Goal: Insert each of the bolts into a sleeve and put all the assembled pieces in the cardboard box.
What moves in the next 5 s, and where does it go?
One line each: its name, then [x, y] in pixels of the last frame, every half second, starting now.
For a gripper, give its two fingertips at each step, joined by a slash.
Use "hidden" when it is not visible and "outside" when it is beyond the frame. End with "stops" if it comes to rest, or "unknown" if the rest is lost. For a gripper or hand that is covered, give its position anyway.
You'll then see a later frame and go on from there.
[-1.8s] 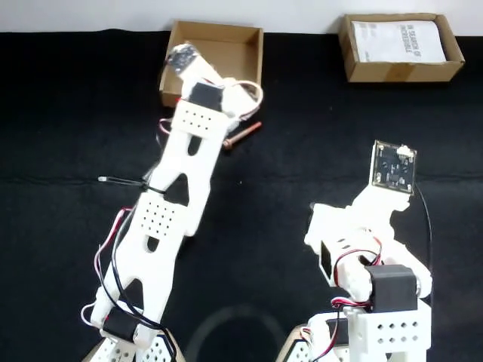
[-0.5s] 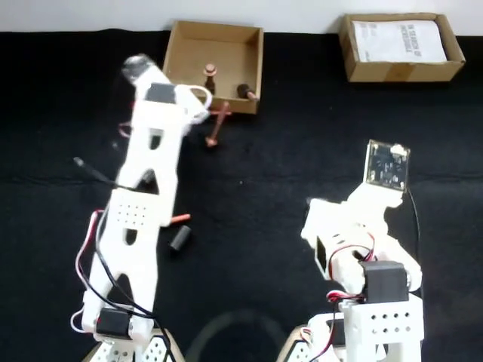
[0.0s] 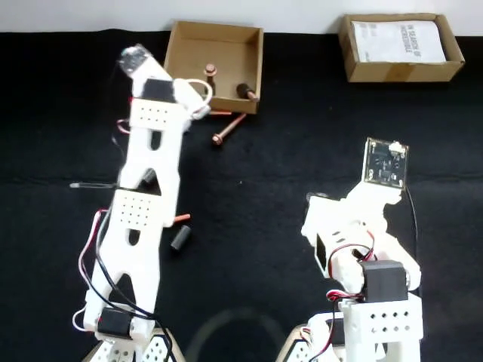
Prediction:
copper bolt: [229, 130] hidden [229, 129] [208, 114] [208, 114] [208, 114] [208, 114] [208, 114] [209, 131] [209, 148] hidden
black sleeve: [314, 201] [314, 201] [314, 201] [311, 208] [310, 209] [310, 209] [309, 211] [309, 210] [311, 210] [313, 210] [319, 186]
left gripper: [171, 125]/[189, 111] [223, 140]/[240, 130] [211, 144]/[228, 130] [168, 131]/[180, 114] [173, 122]/[185, 103] [177, 119]/[187, 101] [180, 121]/[190, 104] [186, 119]/[191, 108] [194, 128]/[200, 121] [201, 137]/[209, 135] [207, 132]/[215, 132]
right gripper: [308, 201]/[321, 198] [308, 201]/[321, 198] [308, 201]/[321, 198] [306, 210]/[318, 207] [305, 210]/[318, 207] [305, 210]/[318, 207] [304, 213]/[317, 209] [304, 212]/[317, 208] [306, 212]/[319, 208] [308, 211]/[321, 208] [312, 186]/[326, 183]

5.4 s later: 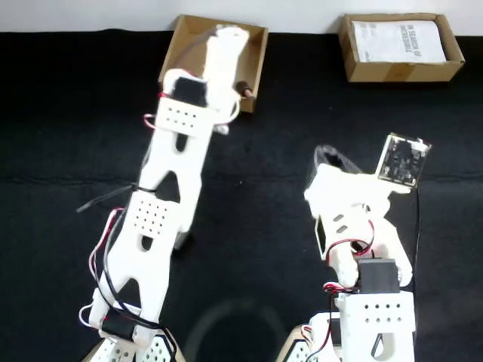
copper bolt: hidden hidden [160, 101] [177, 114] [195, 127] [237, 132] [246, 137] [248, 138] [246, 147] [245, 163] [243, 180]
black sleeve: [326, 155] [302, 156] [274, 177] [259, 185] [244, 194] [244, 194] [244, 194] [245, 194] [246, 193] [245, 195] [243, 197]
left gripper: [211, 119]/[218, 120] [172, 91]/[181, 91] [154, 103]/[165, 104] [171, 114]/[184, 116] [188, 125]/[202, 128] [229, 127]/[244, 134] [239, 131]/[253, 139] [241, 132]/[255, 140] [237, 144]/[252, 152] [225, 169]/[246, 181] [212, 193]/[240, 210]
right gripper: [317, 153]/[333, 149] [291, 154]/[309, 151] [263, 173]/[282, 170] [248, 183]/[267, 178] [233, 192]/[252, 186] [233, 192]/[252, 186] [233, 192]/[252, 186] [234, 192]/[253, 185] [235, 192]/[254, 185] [233, 193]/[253, 186] [231, 194]/[252, 188]

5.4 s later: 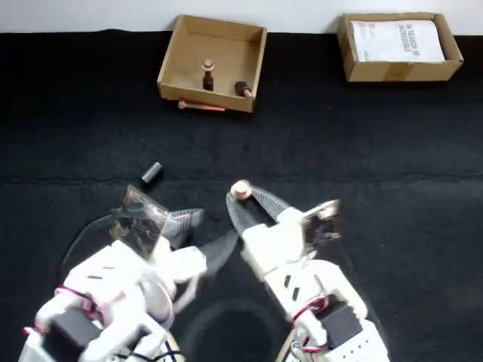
copper bolt: [241, 194] [257, 134] [273, 75] [259, 65] [244, 55] hidden hidden hidden [220, 82] stops
black sleeve: [242, 199] [258, 141] [275, 82] [261, 70] [246, 57] [237, 57] [230, 65] [224, 74] stops
left gripper: [202, 213]/[235, 233] [140, 202]/[165, 215] [77, 192]/[95, 198] [69, 205]/[88, 209] [62, 219]/[80, 220] [59, 225]/[77, 224] [59, 225]/[77, 224] [59, 225]/[77, 224] [59, 225]/[77, 224] [54, 227]/[72, 226] [51, 229]/[69, 228]
right gripper: [229, 195]/[251, 189] [244, 134]/[267, 129] [259, 72]/[283, 70] [249, 65]/[267, 60] [239, 59]/[251, 50] [233, 63]/[244, 55] [228, 75]/[244, 69] [224, 87]/[244, 83] [174, 142]/[195, 137] [145, 166]/[165, 168] [143, 166]/[161, 174]

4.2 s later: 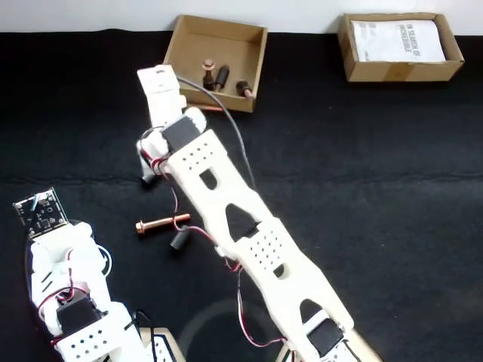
black sleeve: [152, 173] [152, 173] hidden hidden hidden hidden hidden [272, 65] [326, 172] [347, 208] [352, 227]
left gripper: [59, 225]/[77, 224] [51, 229]/[69, 228] [51, 230]/[69, 228] [50, 230]/[68, 228] [51, 230]/[69, 228] [58, 230]/[76, 228] [69, 232]/[86, 230] [91, 241]/[107, 238] [97, 223]/[114, 220] [118, 180]/[136, 172] [162, 145]/[180, 133]
right gripper: [149, 167]/[171, 162] [142, 164]/[162, 173] [144, 167]/[160, 174] [145, 169]/[159, 176] [151, 162]/[164, 168] [175, 122]/[189, 124] [204, 80]/[222, 79] [254, 64]/[283, 62] [310, 171]/[337, 169] [333, 205]/[357, 208] [338, 223]/[362, 228]

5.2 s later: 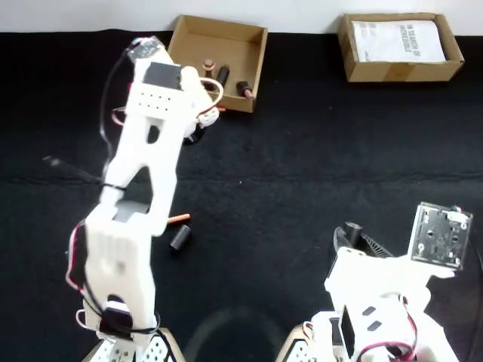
copper bolt: [202, 106] [202, 106] [202, 106] [202, 106] [202, 106] [202, 114] [202, 125] [219, 136] [178, 92] [146, 89] [119, 98]
black sleeve: [352, 234] [350, 245] [348, 254] [346, 252] [345, 249] [344, 248] [343, 246] [345, 219] [339, 180] [315, 167] [287, 161]
left gripper: [183, 136]/[200, 124] [180, 126]/[193, 111] [178, 117]/[188, 100] [180, 115]/[188, 100] [182, 113]/[187, 100] [187, 114]/[193, 106] [192, 117]/[199, 113] [217, 122]/[224, 123] [173, 84]/[182, 84] [140, 84]/[152, 85] [112, 97]/[127, 97]
right gripper: [338, 230]/[361, 235] [337, 241]/[360, 245] [335, 249]/[358, 254] [334, 247]/[356, 250] [332, 245]/[354, 247] [331, 243]/[353, 246] [331, 242]/[353, 245] [332, 215]/[355, 218] [327, 176]/[348, 178] [303, 164]/[325, 164] [275, 158]/[297, 156]

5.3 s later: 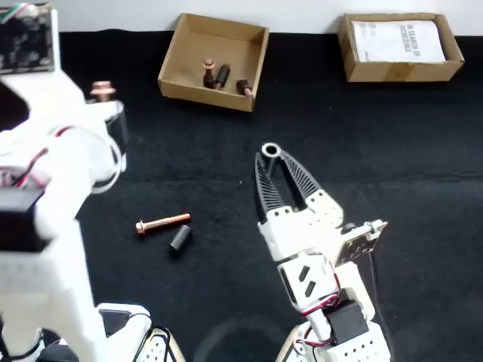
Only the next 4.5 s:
copper bolt: [103, 103] [160, 99] [182, 93] [202, 96] [223, 106] [230, 107] [230, 114] [229, 122] [230, 144] [231, 176]
black sleeve: [270, 157] [265, 159] [265, 159] [255, 163] [239, 174] [232, 179] stops
left gripper: [96, 104]/[112, 105] [153, 100]/[168, 101] [175, 91]/[189, 94] [193, 95]/[209, 100] [212, 105]/[230, 112] [219, 105]/[237, 112] [220, 111]/[236, 118] [220, 120]/[236, 127] [221, 141]/[236, 150] [221, 170]/[236, 183]
right gripper: [258, 155]/[281, 151] [253, 157]/[275, 152] [253, 157]/[275, 152] [243, 162]/[265, 156] [227, 175]/[247, 166] [220, 181]/[239, 170] stops

